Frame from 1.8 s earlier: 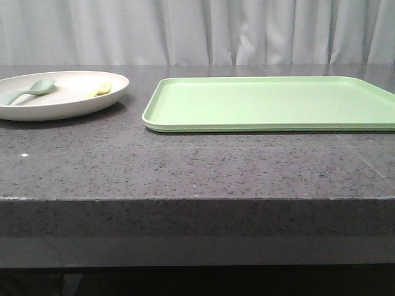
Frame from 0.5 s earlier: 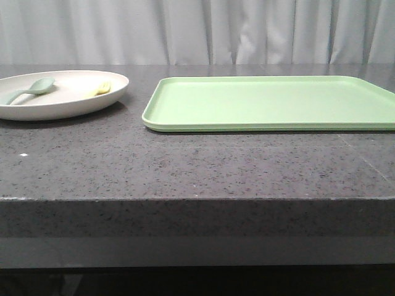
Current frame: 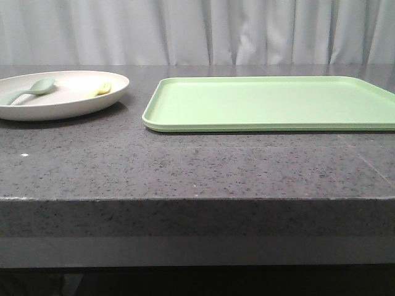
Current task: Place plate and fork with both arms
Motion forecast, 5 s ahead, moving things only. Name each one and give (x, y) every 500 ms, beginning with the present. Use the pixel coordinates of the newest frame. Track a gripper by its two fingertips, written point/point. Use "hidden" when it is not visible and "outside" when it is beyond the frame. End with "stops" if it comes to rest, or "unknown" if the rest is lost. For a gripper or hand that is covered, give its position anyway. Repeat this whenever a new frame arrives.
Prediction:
robot's left gripper: outside outside outside outside outside outside outside outside outside outside outside/(1, 88)

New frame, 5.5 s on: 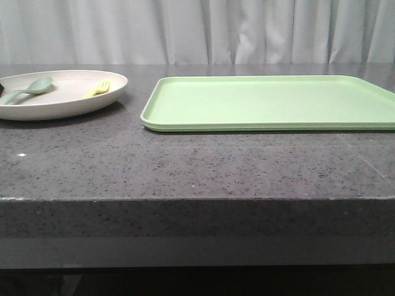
cream plate: (54, 95) (53, 84) (60, 71) (112, 53) (218, 52) (258, 76) (285, 93) (286, 94) stops
yellow fork: (97, 91) (93, 83) (101, 72) (160, 52) (257, 50) (292, 76) (315, 93) stops
pale green spoon: (28, 91) (27, 78) (34, 64) (86, 47) (186, 47) (222, 69) (247, 86) stops
robot's left gripper: outside outside outside (50, 47)/(51, 47) (147, 50)/(149, 49) (207, 77)/(209, 76) (204, 84)/(213, 80) (196, 36)/(218, 26) outside outside outside

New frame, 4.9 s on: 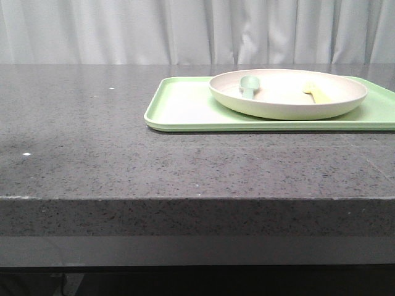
yellow fork: (318, 94) (316, 94) (316, 94) (316, 94) (316, 94) (316, 94) (316, 94) (316, 94) (318, 90) (357, 42) (382, 44)
robot's right gripper: outside outside (326, 23)/(374, 21) (316, 56)/(346, 58) (303, 77)/(324, 79) (304, 79)/(324, 81) (309, 85)/(330, 87) (307, 92)/(327, 94) (309, 92)/(319, 93) (342, 24)/(353, 25) (386, 44)/outside

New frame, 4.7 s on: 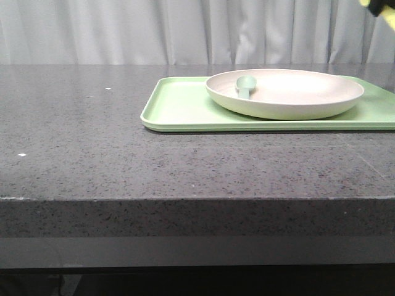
yellow fork: (383, 10) (382, 69) (381, 104) stops
robot's right gripper: (377, 11)/(388, 12) (375, 74)/(385, 75) (367, 96)/(381, 98) (371, 61)/(392, 64) outside outside outside outside stops

